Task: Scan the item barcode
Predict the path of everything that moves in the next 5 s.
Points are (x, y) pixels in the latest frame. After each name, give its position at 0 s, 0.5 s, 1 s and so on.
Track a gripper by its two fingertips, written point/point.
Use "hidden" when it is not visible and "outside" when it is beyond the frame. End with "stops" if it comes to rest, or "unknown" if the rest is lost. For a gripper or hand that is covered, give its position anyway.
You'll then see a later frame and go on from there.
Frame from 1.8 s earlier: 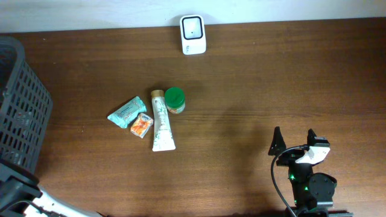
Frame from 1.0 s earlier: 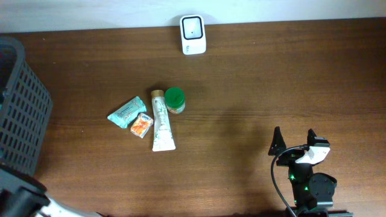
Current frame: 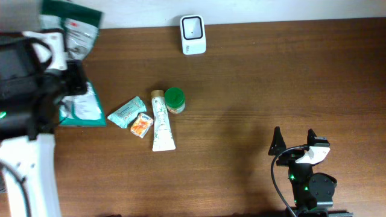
green and white pouch: (75, 64) (100, 102) (95, 113) stops
robot's left gripper: (80, 68)/(80, 68) (99, 98)/(99, 98) (94, 108)/(115, 105) (97, 83)/(119, 81) (81, 70)/(116, 68) stops
robot's right gripper: (273, 131)/(303, 134) (273, 131)/(303, 134) (273, 131)/(303, 134) (273, 131)/(303, 134) (263, 133)/(292, 130) (259, 107)/(289, 105) (246, 84)/(274, 82) (207, 75)/(233, 66) (165, 86)/(188, 74) (160, 93)/(182, 80) (168, 100)/(185, 91)

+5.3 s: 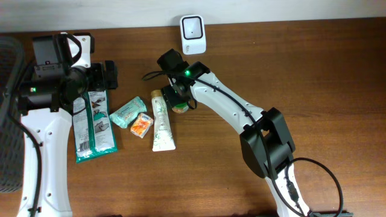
green-lidded jar: (179, 101) (191, 98) (195, 102) (200, 106) (209, 100) (209, 103) (212, 115) (213, 116) (213, 110) (208, 92) (210, 101)
robot's right gripper: (170, 99)/(187, 93) (185, 92)/(199, 91) (190, 94)/(203, 92) (194, 109)/(201, 97) (194, 95)/(217, 88) (199, 93)/(221, 95) (201, 91)/(214, 91) (198, 115)/(222, 106) (206, 114)/(218, 109) (204, 98)/(208, 86) (210, 110)/(210, 86)

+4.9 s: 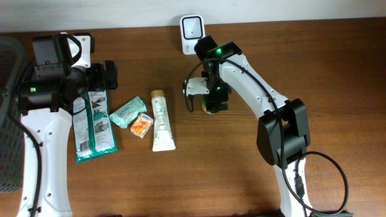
robot's right gripper: (212, 112)/(209, 88) (197, 83)/(217, 65) (200, 88)/(224, 93) (199, 93)/(219, 99) (202, 96)/(216, 95) (207, 107)/(206, 91) (204, 108)/(201, 83) (190, 76)/(211, 67) (196, 86)/(216, 92) (196, 95)/(215, 100) (198, 102)/(219, 106)

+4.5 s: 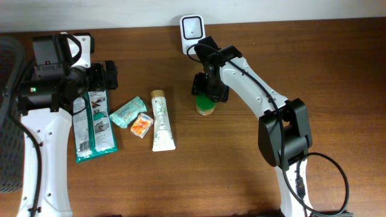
green-lidded jar: (206, 101) (208, 103) (209, 105) (201, 93) (195, 70) (191, 24) (188, 11) (190, 9) (200, 12) (229, 31) (262, 55)
robot's right gripper: (196, 95)/(215, 100) (198, 102)/(219, 106) (200, 103)/(217, 105) (183, 94)/(196, 88) (186, 71)/(196, 69) (185, 23)/(197, 11) (187, 14)/outside (186, 18)/(192, 2) (192, 25)/(203, 12) (248, 46)/(260, 39) (292, 69)/(305, 67)

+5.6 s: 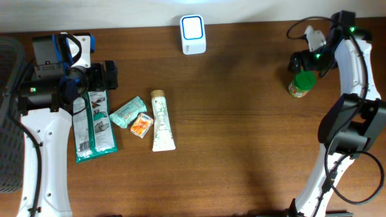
white tube with gold cap: (162, 121) (162, 121) (162, 121) (161, 121) (160, 122) (187, 116) (224, 104) (220, 104) (222, 107) stops
robot's right gripper: (289, 71)/(314, 68) (224, 46)/(245, 47) (164, 88)/(182, 84) (159, 106)/(175, 103) (158, 112)/(163, 111) (189, 101)/(190, 101) (229, 93)/(229, 93) (207, 105)/(217, 100) (199, 99)/(210, 95) (235, 91)/(245, 92) (219, 111)/(228, 111)

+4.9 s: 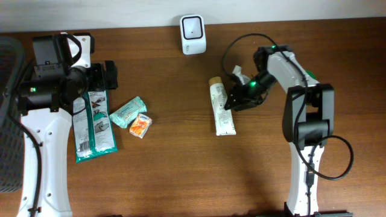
white tube with gold cap: (222, 107) (218, 108) (218, 96) (216, 73) (216, 54) (204, 18) (202, 27) (204, 32) (213, 36) (237, 57) (260, 78)
robot's right gripper: (224, 109)/(233, 110) (217, 114)/(219, 114) (221, 104)/(221, 104) (214, 83)/(214, 83) (213, 67)/(213, 67) (209, 32)/(209, 32) (209, 32)/(210, 32) (212, 36)/(212, 36) (218, 37)/(218, 37) (218, 29)/(218, 29) (247, 87)/(247, 87)

